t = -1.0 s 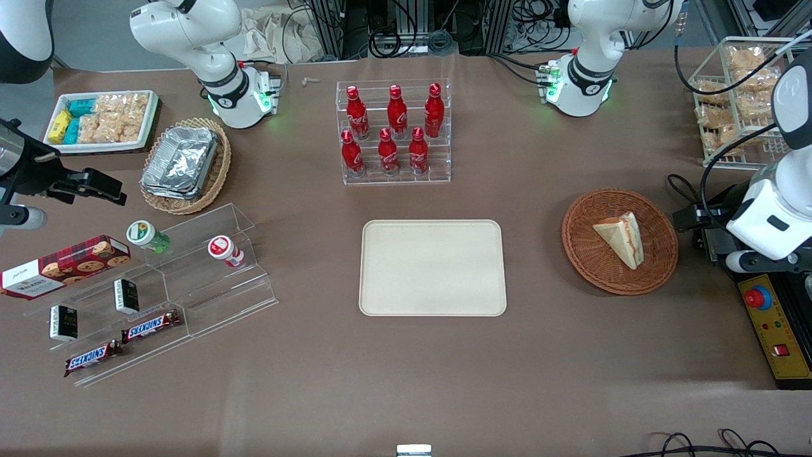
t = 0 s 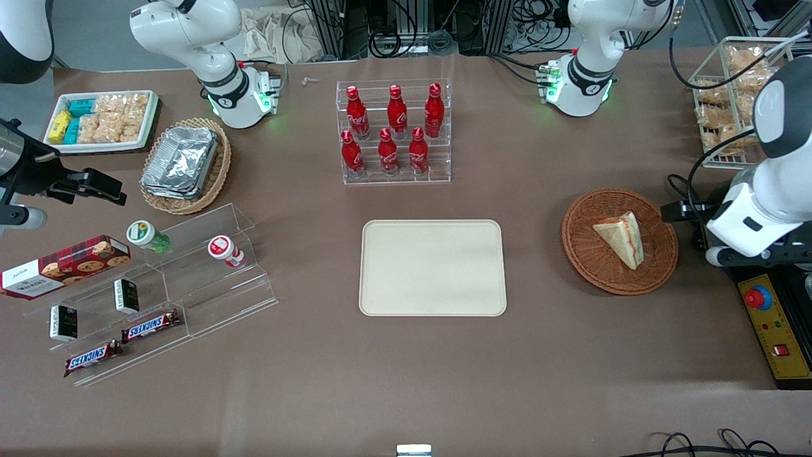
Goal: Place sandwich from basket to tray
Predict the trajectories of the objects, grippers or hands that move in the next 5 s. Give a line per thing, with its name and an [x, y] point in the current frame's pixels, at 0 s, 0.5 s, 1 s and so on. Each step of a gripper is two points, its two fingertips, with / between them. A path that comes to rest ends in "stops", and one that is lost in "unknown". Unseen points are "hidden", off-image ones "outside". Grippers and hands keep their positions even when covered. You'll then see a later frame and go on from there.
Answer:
triangular sandwich: [622, 239] [622, 239] [622, 239] [622, 239] [622, 239] [622, 239] [622, 239] [623, 241] [633, 247] [653, 248] [630, 249]
gripper: [669, 219]/[720, 215] [663, 202]/[709, 196] [636, 212]/[675, 200] [626, 222]/[662, 210] [616, 225]/[650, 213] [616, 229]/[649, 217] [610, 234]/[640, 221] [616, 233]/[625, 229] [630, 237]/[635, 234] [659, 235]/[666, 232] [637, 237]/[644, 235]

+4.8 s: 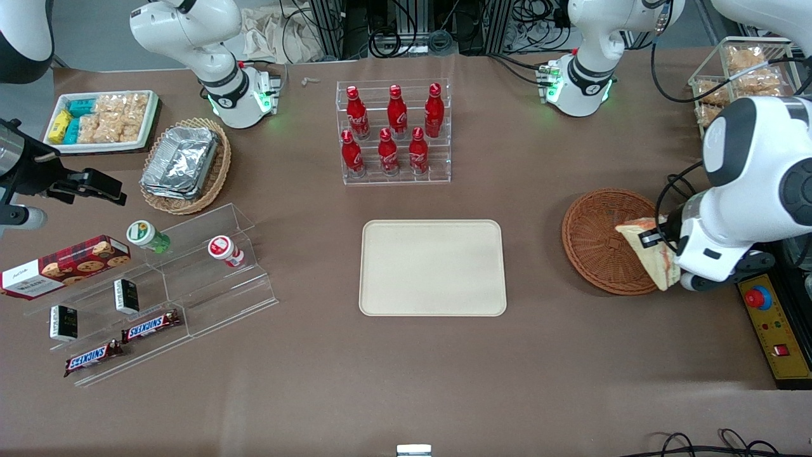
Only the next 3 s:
triangular sandwich: [651, 250] [606, 248] hidden hidden hidden hidden [483, 273]
gripper: [651, 237]/[658, 235] [599, 234]/[606, 232] [546, 233]/[552, 233] [497, 251]/[503, 252] [485, 258]/[494, 258] [481, 261]/[513, 259] [547, 260]/[589, 259]

